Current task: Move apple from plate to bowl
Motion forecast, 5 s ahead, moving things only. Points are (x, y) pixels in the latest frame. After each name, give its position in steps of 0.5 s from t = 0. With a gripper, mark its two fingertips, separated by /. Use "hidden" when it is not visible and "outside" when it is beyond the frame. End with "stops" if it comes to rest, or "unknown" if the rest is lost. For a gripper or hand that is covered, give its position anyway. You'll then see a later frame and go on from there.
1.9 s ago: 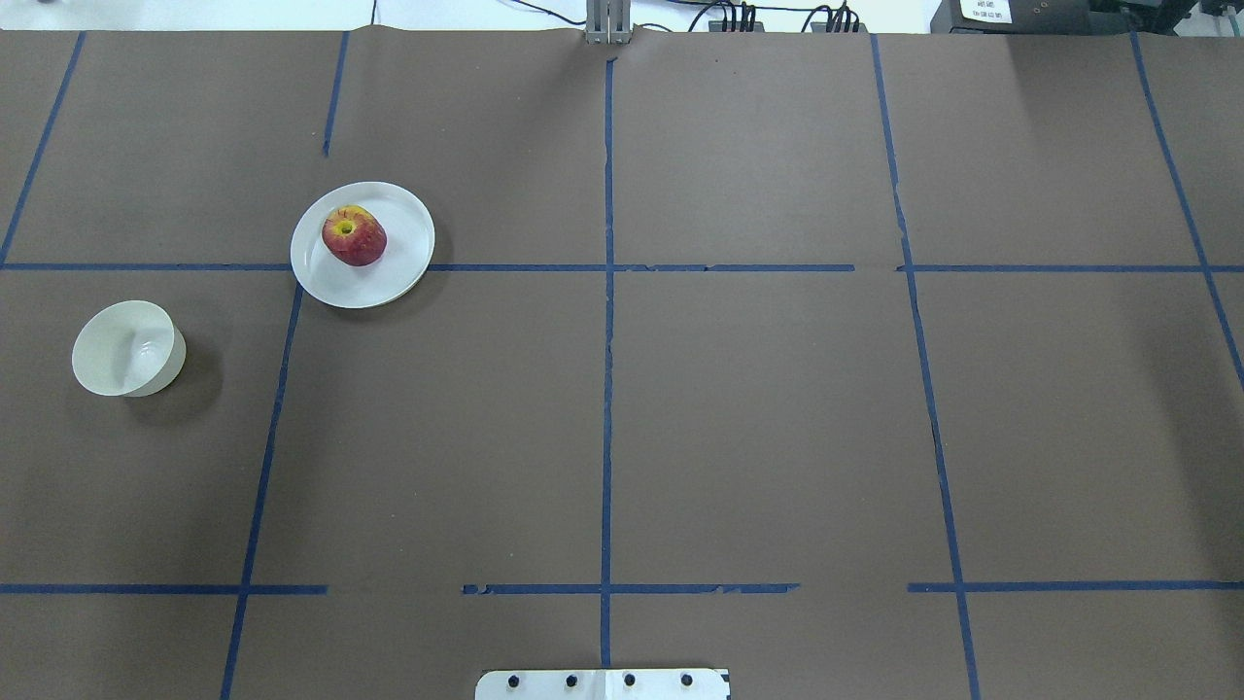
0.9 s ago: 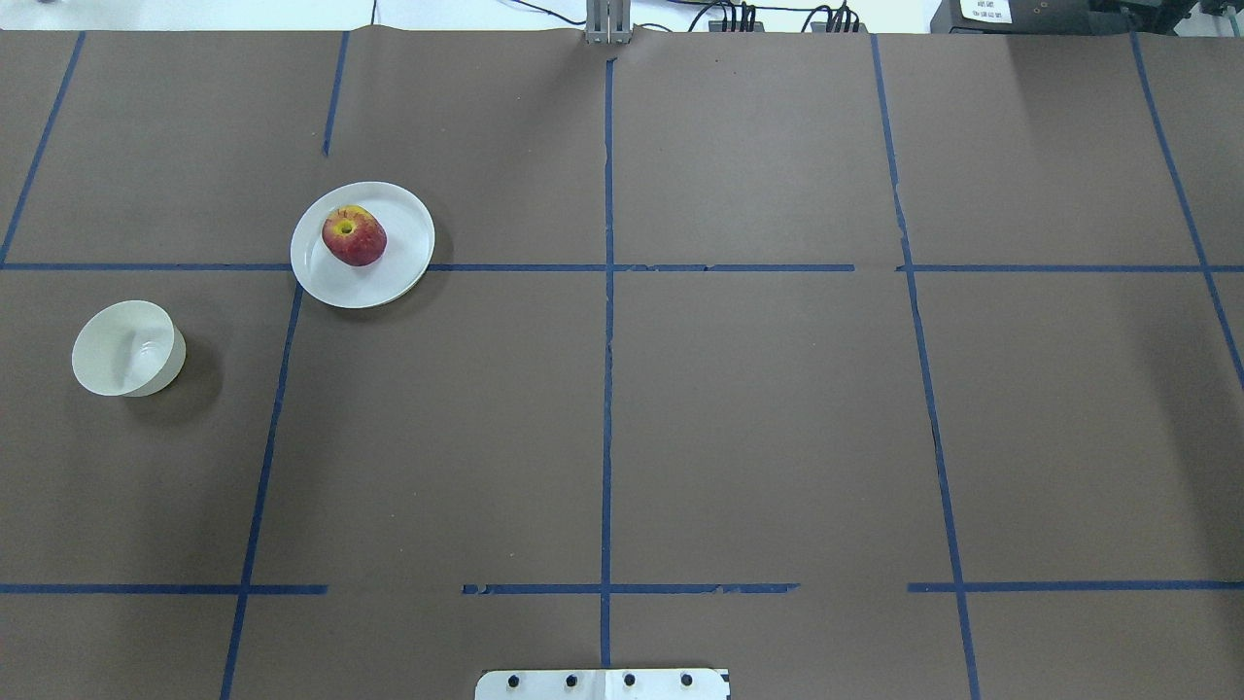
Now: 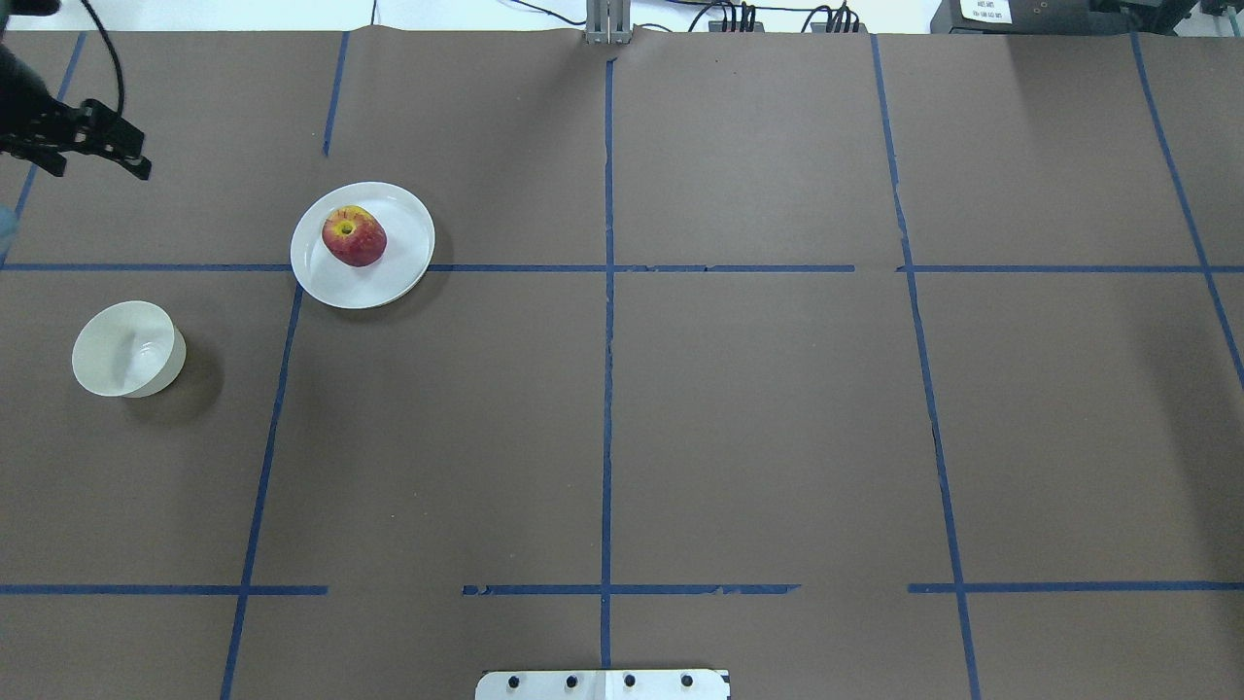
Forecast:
red and yellow apple: (354, 235) (358, 235) (363, 235) (367, 235) (364, 235) (365, 235) (362, 234) (287, 212) (168, 223) (69, 275) (77, 318)
robot's left gripper: (75, 177)/(152, 179) (257, 204)/(327, 192) (319, 219)/(385, 204) (326, 232)/(391, 217) (325, 232)/(390, 219) (343, 251)/(407, 240) (347, 255)/(398, 246) (302, 231)/(352, 223) (156, 227)/(215, 230) (40, 300)/(103, 305) (71, 342)/(128, 339)

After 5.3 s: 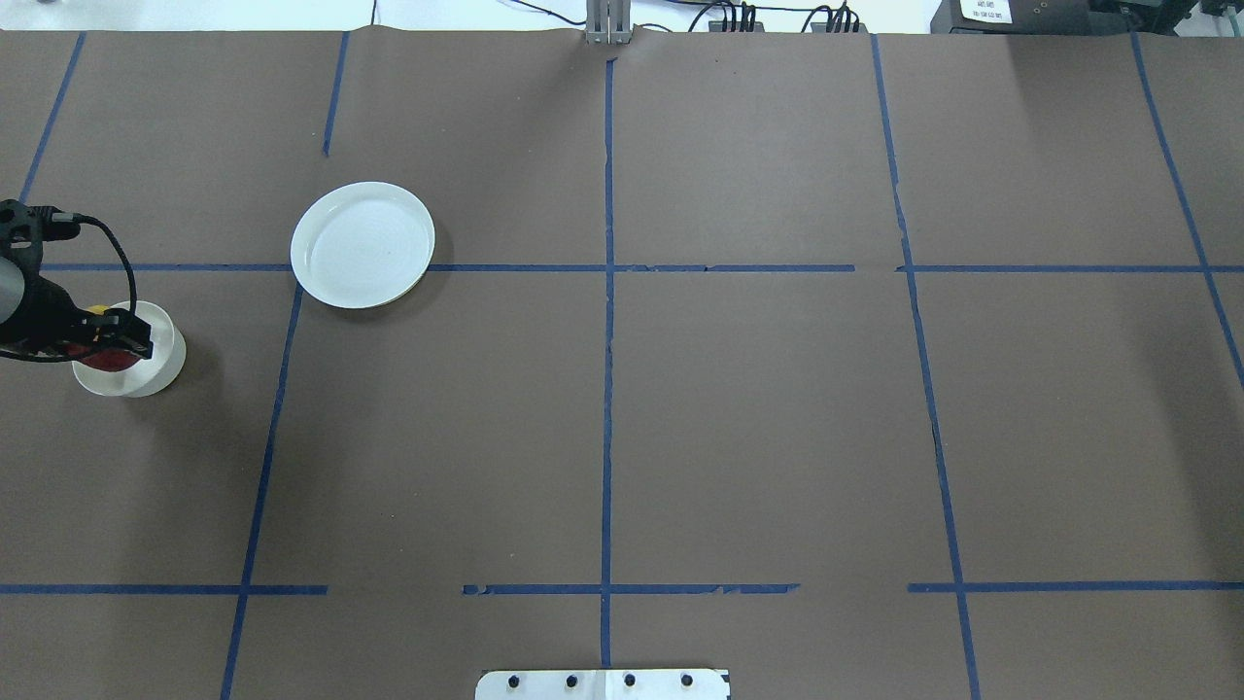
red and yellow apple: (109, 340) (118, 347) (123, 357) (127, 365) stops
robot's left gripper: (97, 361)/(153, 357) (106, 368)/(161, 364) (106, 369)/(161, 365) (97, 367)/(165, 363) (71, 349)/(144, 350) outside/(19, 301) outside outside outside stops

